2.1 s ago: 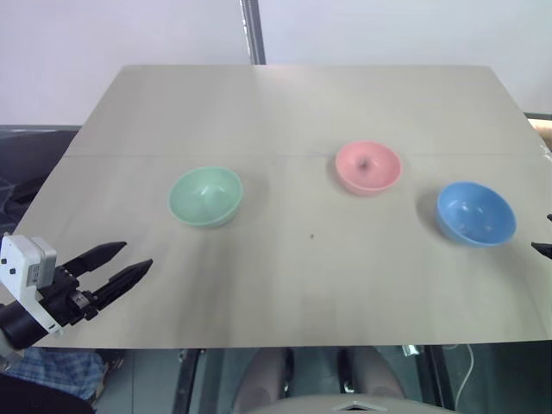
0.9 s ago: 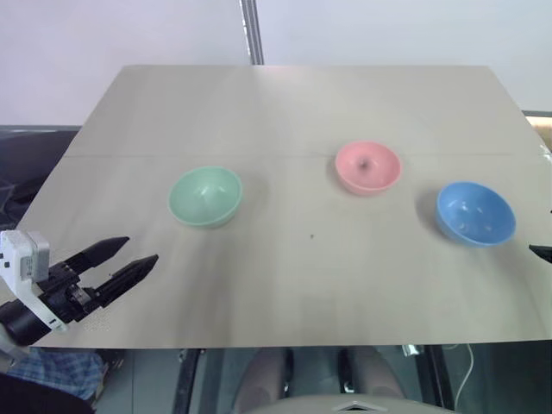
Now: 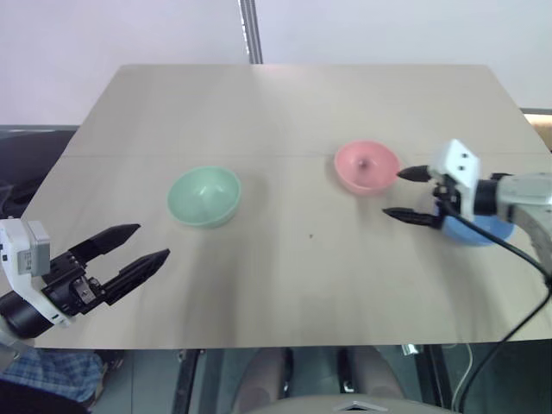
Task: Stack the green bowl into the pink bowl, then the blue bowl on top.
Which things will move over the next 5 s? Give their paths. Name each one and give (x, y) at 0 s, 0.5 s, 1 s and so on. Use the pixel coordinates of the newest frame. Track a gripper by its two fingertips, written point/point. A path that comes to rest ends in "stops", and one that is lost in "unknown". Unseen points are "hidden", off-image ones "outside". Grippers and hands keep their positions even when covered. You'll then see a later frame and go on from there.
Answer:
pink bowl: (368, 167) (365, 166) (361, 165) (318, 208) (294, 215) (310, 214) (315, 213) stops
left gripper: (141, 225)/(170, 250) (152, 224)/(177, 256) (160, 226)/(183, 264) (163, 222)/(183, 260) (165, 220)/(182, 257) (164, 224)/(181, 261) (156, 226)/(175, 261) (138, 222)/(160, 254) (125, 214)/(151, 244) (171, 203)/(185, 241) (195, 209)/(202, 241)
right gripper: (397, 174)/(382, 210) (370, 172)/(360, 198) (358, 175)/(352, 191) (327, 226)/(318, 241) (296, 235)/(291, 249) (326, 219)/(324, 235) (437, 184)/(431, 209) (490, 184)/(486, 220) (481, 189)/(479, 231) (481, 180)/(478, 227) (485, 181)/(480, 231)

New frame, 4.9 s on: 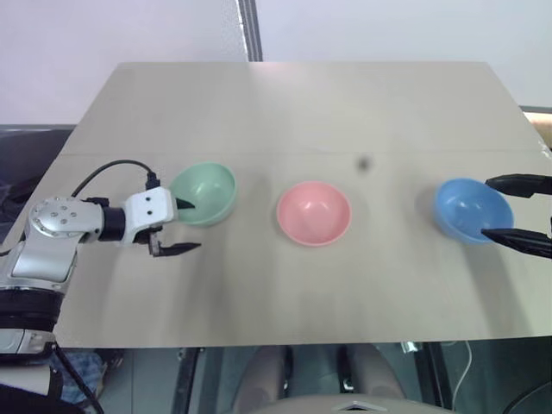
pink bowl: (315, 213) (315, 213) (315, 213) (315, 213) (315, 213) (295, 211) (317, 212) stops
green bowl: (203, 194) (193, 198) (199, 193) (261, 149) (300, 173) (290, 208) (315, 207) stops
left gripper: (195, 206)/(202, 244) (193, 219)/(203, 229) (197, 212)/(208, 225) (253, 180)/(258, 193) (285, 202)/(285, 212) (288, 203)/(269, 229) (276, 176)/(261, 207) (229, 196)/(222, 226) (181, 217)/(182, 245) (172, 213)/(174, 243) (170, 194)/(171, 227)
right gripper: (485, 181)/(480, 231) (485, 180)/(480, 231) (485, 180)/(480, 231) (482, 180)/(476, 230) (482, 182)/(475, 231) (483, 179)/(474, 229) (481, 178)/(474, 227) (484, 186)/(475, 232) (488, 193)/(477, 237) (488, 197)/(476, 239) (481, 205)/(470, 245)

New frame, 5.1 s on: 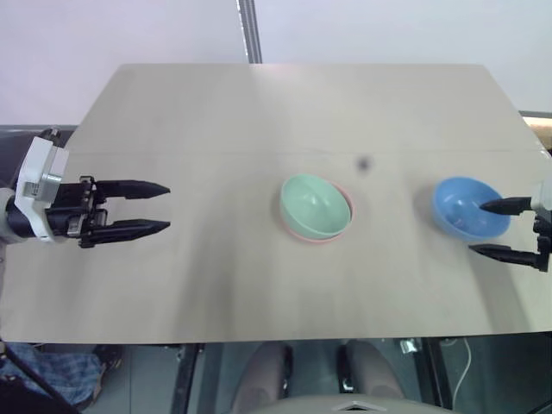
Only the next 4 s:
blue bowl: (474, 212) (472, 209) (473, 209) (475, 209) (472, 207) (435, 199) (321, 201) stops
left gripper: (170, 191)/(170, 223) (156, 179)/(157, 213) (161, 182)/(161, 216) (163, 184)/(163, 217) (164, 185)/(163, 218) (166, 188)/(164, 220) (168, 190)/(167, 223) (164, 194)/(163, 227) (160, 198)/(160, 232)
right gripper: (480, 206)/(468, 247) (472, 216)/(467, 238) (469, 220)/(464, 240) (472, 222)/(465, 245) (473, 226)/(466, 243) (433, 223)/(426, 233) (337, 228)/(336, 242) (380, 214)/(380, 243) (423, 200)/(424, 244)

